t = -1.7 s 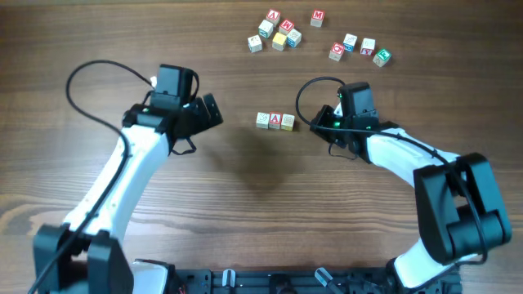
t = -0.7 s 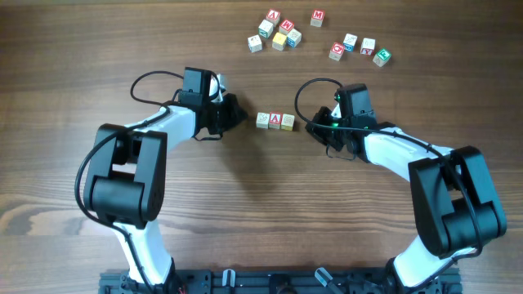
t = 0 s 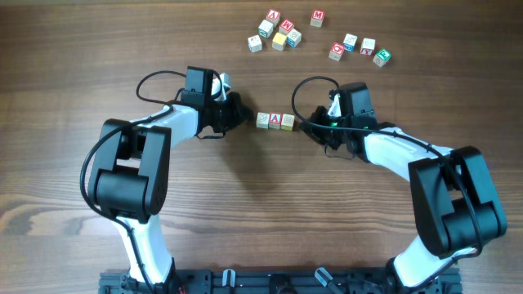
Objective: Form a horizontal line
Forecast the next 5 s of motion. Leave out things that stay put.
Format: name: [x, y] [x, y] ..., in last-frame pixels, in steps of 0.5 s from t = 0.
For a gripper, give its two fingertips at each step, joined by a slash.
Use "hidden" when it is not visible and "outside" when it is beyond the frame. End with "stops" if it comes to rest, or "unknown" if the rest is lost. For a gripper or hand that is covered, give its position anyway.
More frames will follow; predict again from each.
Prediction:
robot's left gripper: [253, 113]/[253, 113] [253, 113]/[253, 113] [258, 116]/[258, 116] [259, 117]/[259, 117] [260, 117]/[260, 117] [260, 117]/[260, 117] [242, 112]/[242, 112] [228, 117]/[228, 117] [221, 115]/[222, 113] stops
robot's right gripper: [301, 125]/[301, 126] [292, 129]/[293, 129] [295, 123]/[295, 123] [296, 126]/[296, 126] [297, 124]/[298, 124] [298, 126]/[300, 127] [307, 132]/[308, 132] [280, 143]/[281, 143] [271, 137]/[271, 137] [267, 134]/[267, 134] [266, 130]/[267, 130]

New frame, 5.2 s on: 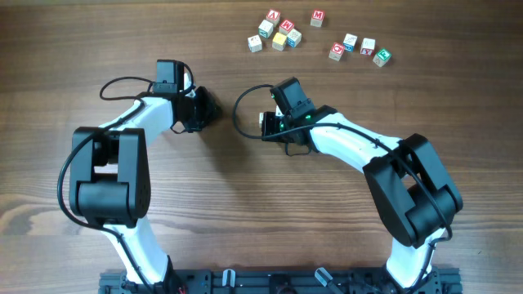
robot's left gripper: [219, 114]/[221, 112] [210, 115]/[227, 98] [207, 115]/[230, 92] [207, 115]/[230, 92] [207, 115]/[230, 92] [207, 115]/[230, 92] [207, 115]/[230, 92] [207, 115]/[230, 92] [203, 100]/[225, 79] [185, 107]/[216, 97] [133, 172]/[183, 178]
robot's right gripper: [266, 130]/[267, 130] [288, 123]/[289, 123] [314, 122]/[314, 122] [307, 119]/[308, 119] [299, 113]/[300, 113] [296, 112]/[297, 112] [298, 118]/[298, 118] [297, 120]/[297, 120] [313, 103]/[313, 103] [320, 95]/[342, 103] [315, 91]/[349, 105]

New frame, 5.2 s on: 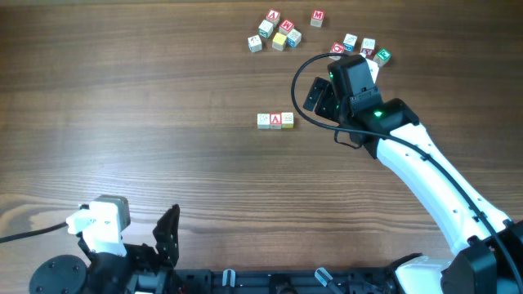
robot's right gripper: [313, 92]/[351, 106] [315, 98]/[353, 112] [314, 94]/[351, 110] [324, 65]/[366, 75] [383, 50]/[435, 56] [409, 112]/[457, 115] [422, 142]/[469, 139] [404, 141]/[451, 140] [385, 147]/[427, 150] stops

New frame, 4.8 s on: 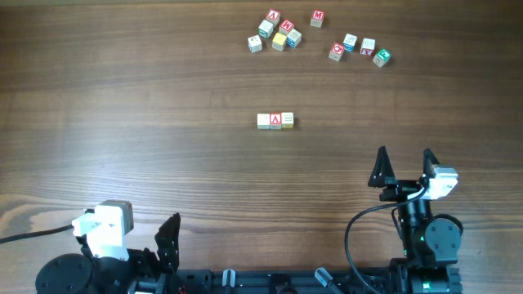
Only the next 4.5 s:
robot's left gripper: [127, 209]/[178, 215] [126, 184]/[179, 194] [159, 159]/[202, 168] [157, 151]/[200, 160] [158, 153]/[201, 161] [150, 153]/[193, 159] stops

